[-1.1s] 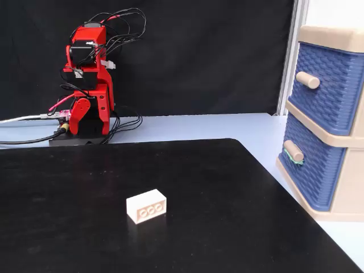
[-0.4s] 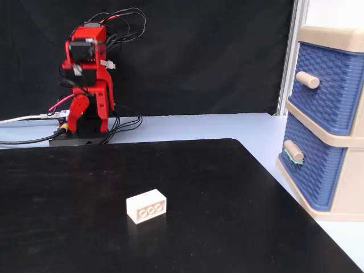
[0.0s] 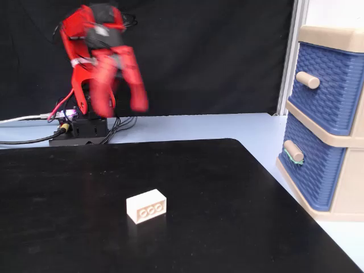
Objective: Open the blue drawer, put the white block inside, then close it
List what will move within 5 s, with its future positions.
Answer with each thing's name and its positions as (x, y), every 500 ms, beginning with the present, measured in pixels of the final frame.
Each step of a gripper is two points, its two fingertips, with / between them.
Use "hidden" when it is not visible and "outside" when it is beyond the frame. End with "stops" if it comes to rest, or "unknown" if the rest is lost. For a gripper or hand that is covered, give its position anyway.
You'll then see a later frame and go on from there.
blue drawer with green band on its knob: (341, 159) (341, 159) (341, 159) (341, 159) (318, 158) (289, 157) (283, 156) stops
red robot gripper: (141, 110)/(105, 115) (235, 133)/(216, 157) (280, 140)/(265, 169) (298, 146)/(287, 171) (273, 146)/(264, 163) (231, 136)/(220, 154) (179, 148)/(162, 148) (161, 172)/(146, 166) (153, 198)/(141, 189) (154, 207)/(143, 199) (196, 148)/(177, 151)

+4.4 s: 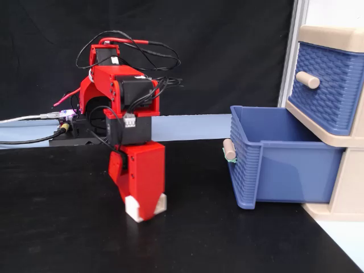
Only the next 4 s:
blue drawer with green band on its knob: (283, 156) (283, 156) (283, 156) (283, 156) (288, 157) (310, 158) (341, 159) stops
red robot gripper: (146, 219)/(136, 208) (188, 160)/(170, 161) (229, 101)/(204, 113) (221, 71)/(187, 85) (220, 133)/(183, 135) (260, 146)/(225, 154) (260, 135)/(223, 147) (128, 100)/(88, 100) (109, 131)/(78, 133)

